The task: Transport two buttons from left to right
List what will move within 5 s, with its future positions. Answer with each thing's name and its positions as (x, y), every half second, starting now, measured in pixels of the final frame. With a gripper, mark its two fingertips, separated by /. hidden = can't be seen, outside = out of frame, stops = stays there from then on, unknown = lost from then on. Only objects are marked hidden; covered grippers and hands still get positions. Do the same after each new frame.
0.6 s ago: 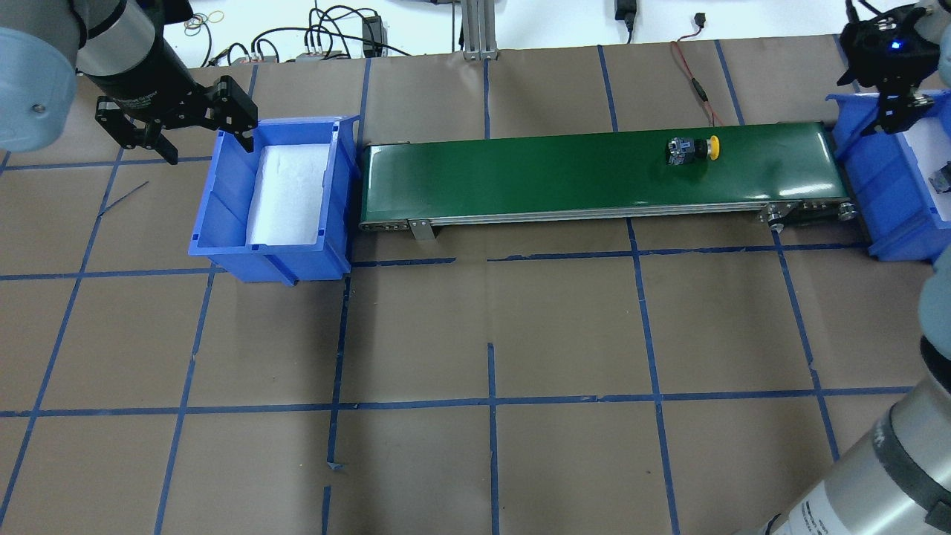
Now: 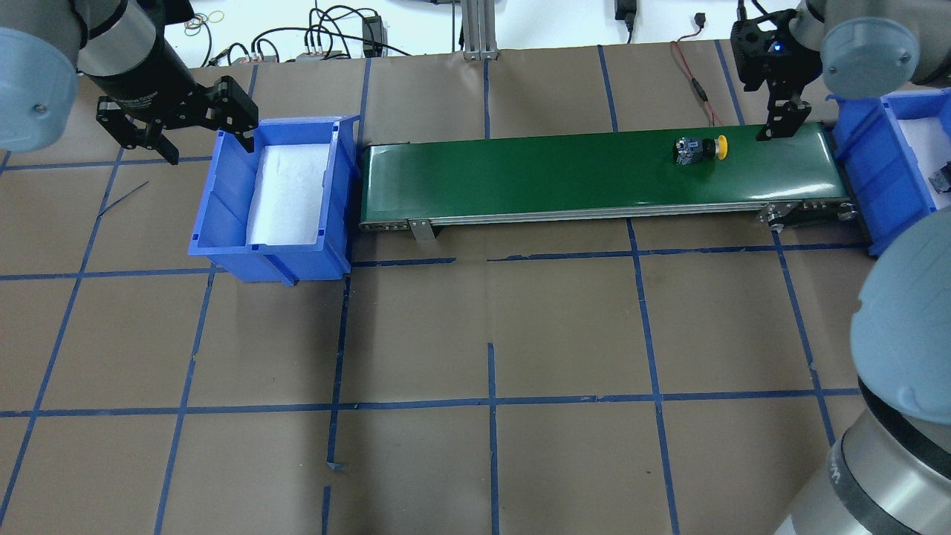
yellow-capped push button: (700, 149) (708, 149) (715, 150) (723, 147) (730, 142) (787, 126) (877, 121) (937, 142) (949, 169) (948, 188) (948, 198)
robot's left gripper: (179, 158)/(249, 147) (179, 158)/(249, 147) (180, 158)/(250, 147) (180, 158)/(250, 147) (180, 157)/(249, 146) (180, 157)/(250, 146) (183, 164)/(253, 154) (185, 182)/(255, 172) stops
robot's right gripper: (763, 137)/(752, 91) (732, 147)/(724, 103) (715, 163)/(709, 120) (717, 166)/(711, 129) (725, 156)/(722, 140) (762, 132)/(756, 116) (895, 133)/(886, 115) outside/(950, 133) outside outside outside/(945, 195)

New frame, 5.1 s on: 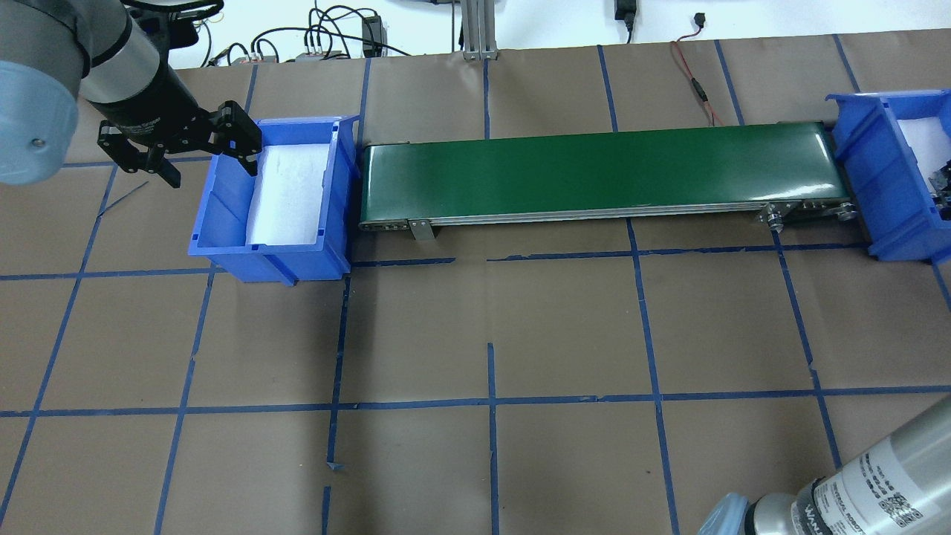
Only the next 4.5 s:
robot's left gripper: (181, 181)/(252, 170) (177, 177)/(248, 166) (176, 176)/(247, 165) (176, 177)/(247, 165) (176, 177)/(247, 166) (175, 178)/(246, 166) (158, 185)/(233, 176) (152, 195)/(228, 185) (148, 195)/(225, 185) (155, 192)/(232, 180)
robot's right gripper: (948, 215)/(941, 199) (941, 221)/(933, 203) outside/(943, 173) outside outside (878, 171)/(887, 115) (723, 159)/(782, 118) (648, 143)/(724, 126) (639, 131)/(716, 123) (637, 131)/(714, 124)

